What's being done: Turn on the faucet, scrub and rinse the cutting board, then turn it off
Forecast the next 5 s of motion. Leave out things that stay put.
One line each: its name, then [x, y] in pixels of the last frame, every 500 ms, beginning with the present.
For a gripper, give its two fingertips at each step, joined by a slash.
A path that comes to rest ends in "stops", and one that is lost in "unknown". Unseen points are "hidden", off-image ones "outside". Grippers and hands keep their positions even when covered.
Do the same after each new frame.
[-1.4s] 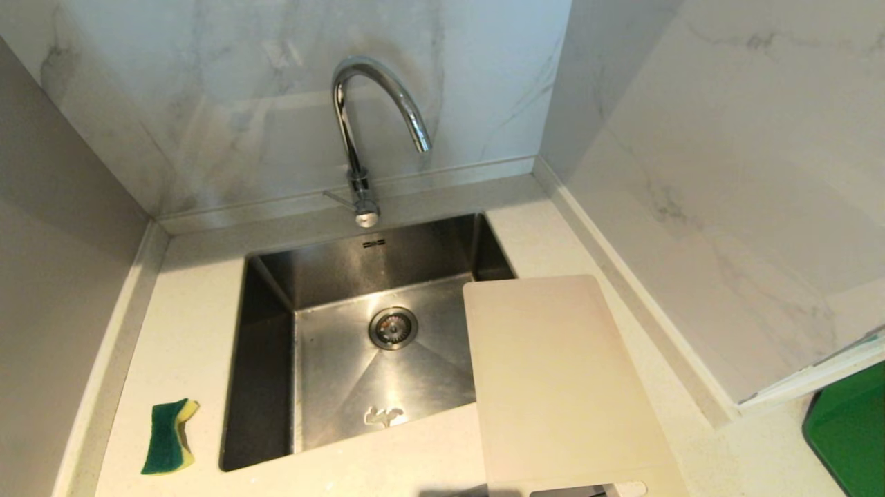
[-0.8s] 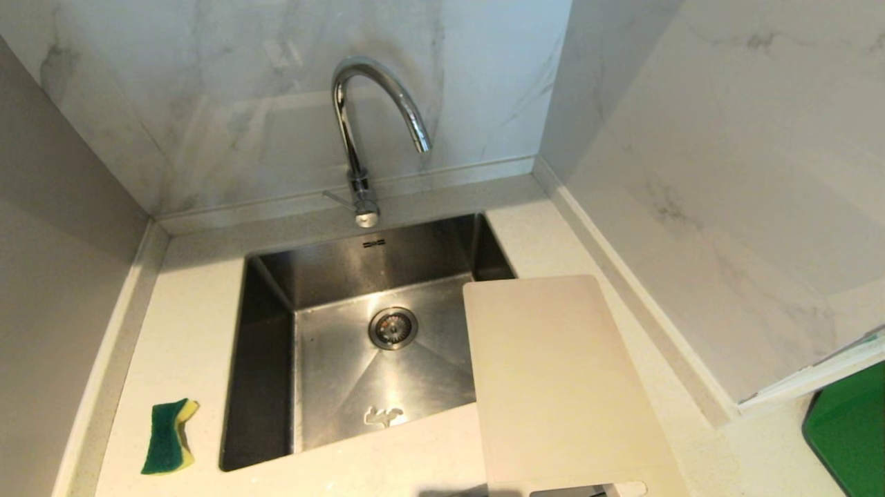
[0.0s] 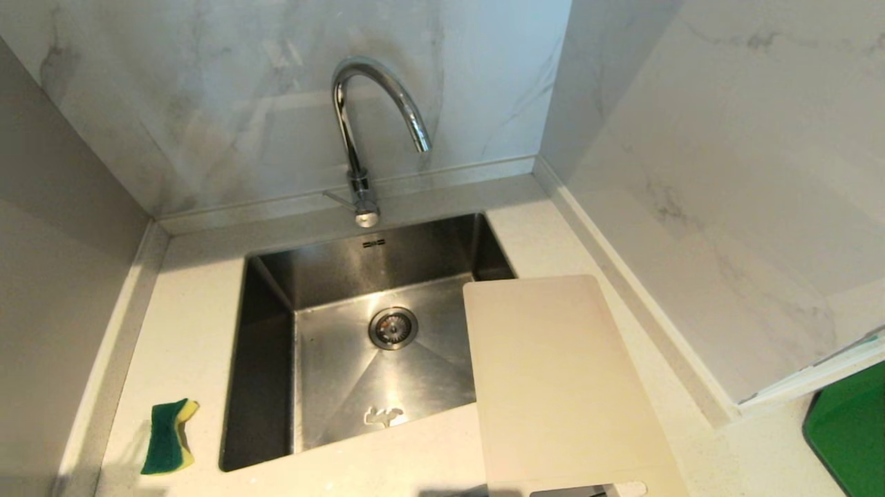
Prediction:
robot's left gripper: outside outside outside [71, 68]/[73, 68] [175, 106]/[177, 107] [253, 140]/[254, 140] [291, 168]/[292, 168] [312, 181]/[313, 181] [306, 183]/[333, 181] [309, 177]/[354, 166] [294, 195]/[347, 171]

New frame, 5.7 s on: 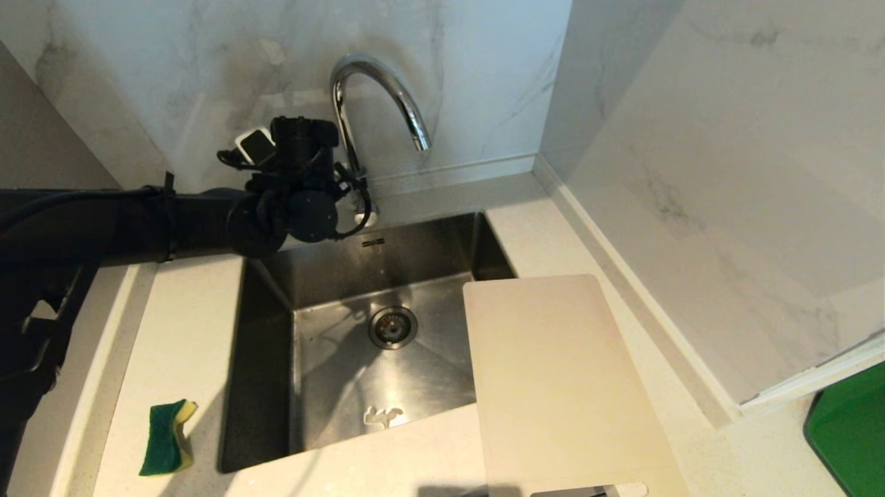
robot's left gripper: [286, 207]/[335, 170] [288, 212]/[337, 177] [287, 211]/[337, 178] [284, 218]/[334, 186] [285, 231]/[333, 201] [286, 235]/[333, 204] [291, 235]/[339, 205] [306, 232]/[355, 201] [304, 223]/[353, 192] [295, 220]/[342, 183] [297, 225]/[341, 185]

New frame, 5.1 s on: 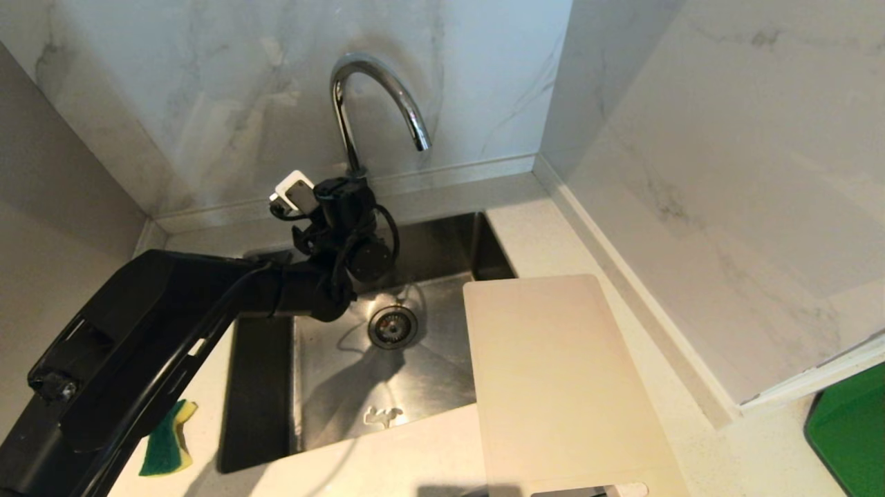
robot's left gripper: [297, 226]/[341, 185] [296, 230]/[337, 187] [289, 233]/[330, 192] [287, 234]/[328, 194] [283, 236]/[325, 197] [284, 236]/[327, 197] [297, 230]/[339, 189] [292, 216]/[338, 176] [268, 203]/[323, 169] [256, 192]/[314, 156] [268, 211]/[312, 163]

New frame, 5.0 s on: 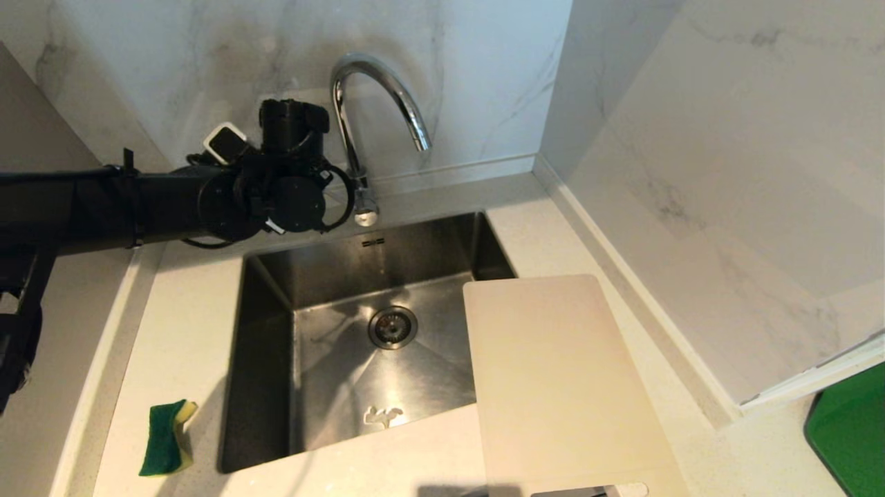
robot's left gripper: [268, 211]/[312, 163] [287, 233]/[319, 181] [301, 224]/[338, 176] [300, 219]/[339, 173] [296, 221]/[333, 175] [293, 227]/[330, 182] [289, 228]/[325, 185] [286, 229]/[322, 185] [287, 236]/[324, 195] [287, 240]/[325, 199] [291, 259]/[328, 217]

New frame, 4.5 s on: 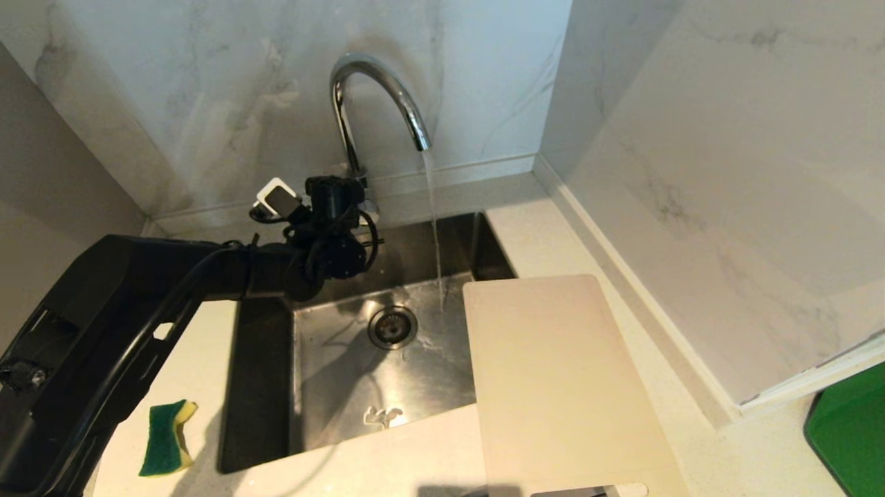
robot's left gripper: [287, 241]/[326, 200] [291, 259]/[327, 217] [286, 248]/[323, 204] [265, 208]/[303, 158] [198, 174]/[252, 126] [162, 135]/[234, 96] [191, 179]/[227, 163] [176, 173]/[177, 172] [169, 209]/[171, 208] [169, 260]/[170, 260] [148, 307]/[150, 306]

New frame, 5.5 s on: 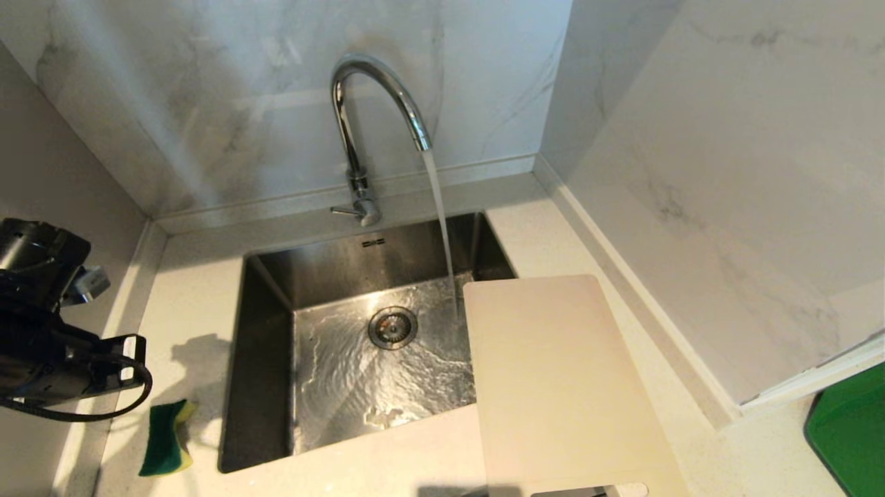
robot's left gripper: [133, 385]/[135, 385] [143, 418]/[144, 418] [118, 439]/[165, 425] [103, 453]/[173, 425] [116, 450]/[190, 420] [127, 446]/[200, 415] [132, 442]/[203, 409] [130, 439]/[202, 404] [121, 444]/[195, 409] [119, 455]/[193, 420] [125, 457]/[198, 422]

